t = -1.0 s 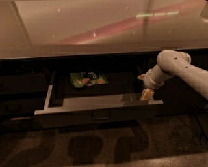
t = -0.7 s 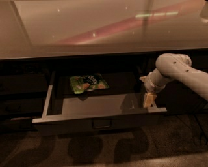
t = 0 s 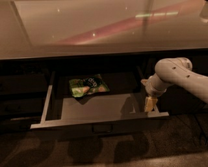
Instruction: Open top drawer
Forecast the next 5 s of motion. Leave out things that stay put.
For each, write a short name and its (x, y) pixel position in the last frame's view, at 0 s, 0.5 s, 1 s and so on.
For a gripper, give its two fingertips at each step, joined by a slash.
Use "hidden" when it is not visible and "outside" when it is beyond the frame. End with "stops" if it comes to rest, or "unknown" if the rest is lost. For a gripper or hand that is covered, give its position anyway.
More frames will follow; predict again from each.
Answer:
dark gray drawer: (98, 91) (98, 91) (98, 91) (98, 91) (98, 92) (98, 92) (98, 92) (99, 95) (99, 101) (100, 109) (100, 114)
green chip bag: (88, 86) (88, 86) (88, 86) (88, 86) (88, 87) (88, 87) (88, 87) (89, 90) (89, 96) (90, 102) (90, 107)
robot gripper: (141, 81)/(147, 112) (142, 81)/(147, 112) (142, 82)/(147, 113) (142, 83)/(147, 113) (142, 83)/(148, 114) (135, 82)/(141, 114) (131, 83)/(138, 114) (135, 90)/(141, 119) (136, 97)/(145, 130) (140, 105)/(150, 140) (143, 111)/(154, 146)

